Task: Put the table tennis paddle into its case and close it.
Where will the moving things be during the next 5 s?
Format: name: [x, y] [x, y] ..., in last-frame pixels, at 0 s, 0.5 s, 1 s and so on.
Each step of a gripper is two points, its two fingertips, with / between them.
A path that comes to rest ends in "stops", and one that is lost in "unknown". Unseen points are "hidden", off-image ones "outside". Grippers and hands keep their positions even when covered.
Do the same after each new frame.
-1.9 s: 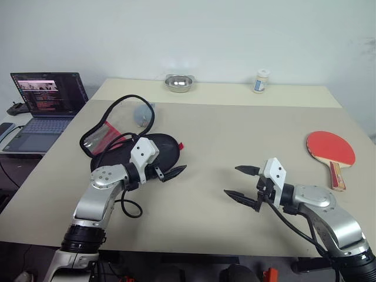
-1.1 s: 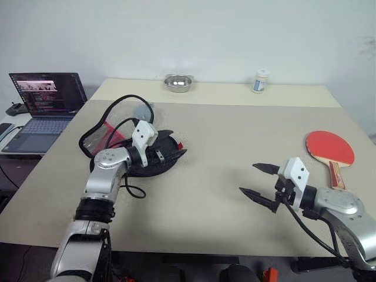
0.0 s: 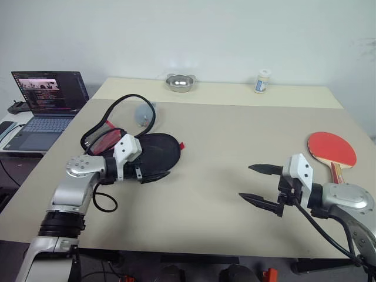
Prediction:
black and red paddle case: [129, 141] [129, 141] [129, 141] [129, 141] [134, 143] [155, 144] [174, 145] [179, 145] stops
blue and white plush zipper charm: [143, 115] [143, 115] [143, 115] [143, 115] [144, 115] [150, 118] [160, 120] stops
left gripper: [157, 155]/[170, 172] [155, 158]/[167, 175] [144, 160]/[155, 176] [138, 170]/[146, 184] [147, 173]/[150, 177] [183, 162]/[186, 166] [208, 156]/[211, 159] [196, 140]/[204, 153] [170, 140]/[176, 159] [163, 142]/[168, 162] [162, 143]/[167, 164]
right gripper: [248, 167]/[238, 193] [253, 164]/[243, 193] [255, 162]/[245, 192] [252, 161]/[242, 190] [253, 159]/[243, 188] [257, 161]/[246, 188] [261, 162]/[249, 189] [260, 153]/[245, 176] [239, 160]/[221, 172] [221, 164]/[205, 176] [210, 166]/[196, 180]

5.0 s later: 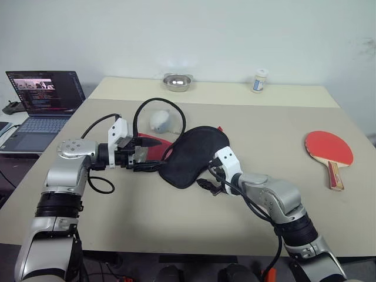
black and red paddle case: [179, 145] [179, 145] [180, 146] [189, 148] [210, 153] [215, 154] stops
red table tennis paddle: [331, 155] [330, 155] [328, 154] [327, 153] [327, 153] [327, 153] [327, 153] [327, 153] [329, 153] [327, 151] [298, 129]
blue and white plush zipper charm: [161, 121] [159, 121] [158, 122] [163, 125] [181, 129] [186, 130] stops
left gripper: [162, 143]/[167, 164] [163, 143]/[168, 164] [170, 142]/[175, 163] [177, 143]/[183, 163] [186, 142]/[192, 163] [191, 141]/[197, 161] [209, 139]/[214, 162] [225, 139]/[229, 164] [229, 138]/[232, 162] [220, 132]/[227, 156] [202, 129]/[208, 152]
right gripper: [210, 166]/[196, 180] [204, 164]/[193, 175] [213, 163]/[208, 168] [230, 161]/[228, 163] [256, 157]/[254, 159] [270, 152]/[262, 157] [312, 139]/[296, 151] [337, 150]/[321, 164] [332, 154]/[317, 166] [330, 158]/[321, 165] [302, 144]/[296, 148]

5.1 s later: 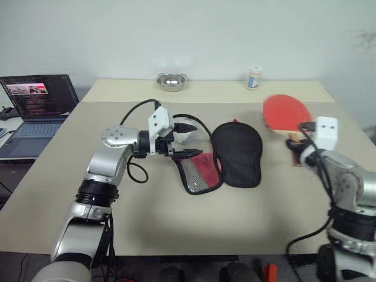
black and red paddle case: [216, 154] [216, 154] [216, 154] [216, 154] [216, 154] [216, 154] [219, 154] [229, 154] [238, 154] [242, 155] [242, 155]
red table tennis paddle: [289, 122] [255, 144] [244, 148] [237, 148] [238, 150] [238, 150] [238, 150] [240, 150] stops
left gripper: [197, 129]/[203, 152] [194, 129]/[199, 152] [193, 129]/[198, 152] [192, 129]/[198, 152] [191, 128]/[197, 151] [184, 135]/[189, 149] [186, 145]/[187, 148] [205, 142]/[205, 145] [223, 140]/[224, 143] [214, 134]/[214, 137] [201, 132]/[201, 135]
right gripper: [293, 139]/[286, 142] [259, 160]/[253, 163] [248, 164]/[242, 168] [243, 164]/[237, 168] [249, 151]/[235, 160] [258, 144]/[241, 159] [271, 152]/[255, 174] [282, 151]/[263, 169] [293, 150]/[272, 164] [287, 153]/[268, 162] [272, 157]/[258, 163]

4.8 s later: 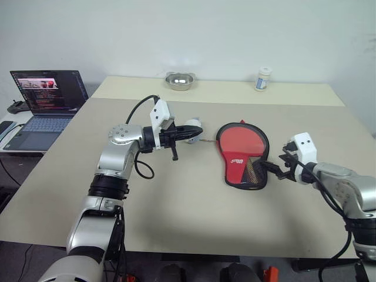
black and red paddle case: [243, 155] [241, 154] [239, 154] [217, 162] [208, 179] [211, 192] [214, 200] [216, 202] stops
red table tennis paddle: [243, 151] [241, 151] [238, 151] [217, 158] [207, 174] [210, 186] [213, 193] [216, 196] stops
blue and white plush zipper charm: [192, 130] [190, 130] [187, 130] [183, 132] [182, 139] [179, 147] [181, 151] stops
left gripper: [203, 129]/[203, 132] [199, 137]/[199, 139] [197, 143]/[197, 146] [191, 154]/[191, 157] [188, 180]/[187, 182] [187, 187]/[187, 189] [188, 188]/[187, 190] [188, 188]/[187, 190] [192, 176]/[192, 179] [197, 160]/[197, 164] [192, 144]/[196, 158]
right gripper: [278, 156]/[260, 163] [263, 159]/[254, 163] [250, 161]/[248, 164] [226, 170]/[224, 172] [222, 188]/[219, 190] [225, 202]/[223, 204] [231, 211]/[228, 214] [234, 214]/[232, 217] [237, 195]/[229, 204] [240, 171]/[224, 188] [224, 178]/[210, 196]

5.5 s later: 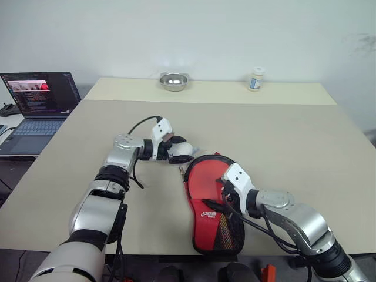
blue and white plush zipper charm: [183, 153] [188, 145] [196, 136] [203, 126] hidden [266, 151] [245, 155] [239, 143] [236, 142] stops
left gripper: [187, 140]/[194, 158] [194, 137]/[200, 151] [202, 131]/[207, 140] [210, 124]/[214, 129] [253, 132]/[256, 138] [278, 139]/[283, 152] [275, 136]/[281, 159] [232, 96]/[244, 118] [228, 134]/[235, 157] [226, 160]/[233, 182] [226, 164]/[234, 185]
right gripper: [216, 180]/[201, 200] [217, 180]/[202, 198] [218, 178]/[203, 197] [219, 177]/[204, 196] [220, 179]/[205, 198] [221, 180]/[206, 199] [220, 180]/[204, 199] [222, 183]/[206, 202] [259, 154]/[240, 171] [269, 124]/[250, 137] [248, 125]/[233, 134]

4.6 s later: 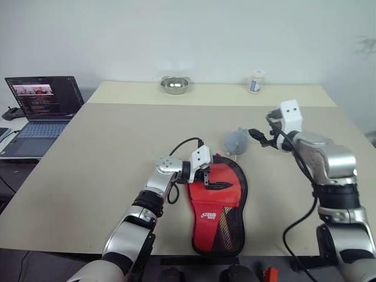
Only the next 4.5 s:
black and red paddle case: [216, 206] [216, 206] [216, 206] [221, 207] [225, 207] [228, 209] [232, 212] [234, 214] [232, 213] [231, 212]
red table tennis paddle: [215, 200] [215, 200] [215, 200] [219, 200] [224, 201] [227, 203] [231, 206] [233, 208] [232, 206] [230, 204]
blue and white plush zipper charm: [236, 141] [236, 141] [234, 142] [253, 167] [273, 192] [277, 221] [276, 249] [274, 267] [265, 271] [256, 276]
left gripper: [226, 163]/[233, 185] [226, 164]/[234, 185] [226, 164]/[234, 186] [229, 165]/[238, 186] [232, 167]/[241, 187] [236, 168]/[246, 189] [241, 171]/[251, 191] [241, 169]/[252, 189] [229, 153]/[238, 176] [218, 137]/[225, 162]
right gripper: [267, 118]/[248, 130] [244, 126]/[229, 135] [236, 133]/[229, 137] [255, 158]/[248, 163] [274, 183]/[266, 188] [281, 214]/[272, 220] [281, 246]/[272, 253] [281, 257]/[272, 265] [282, 213]/[269, 224] [283, 168]/[267, 183]

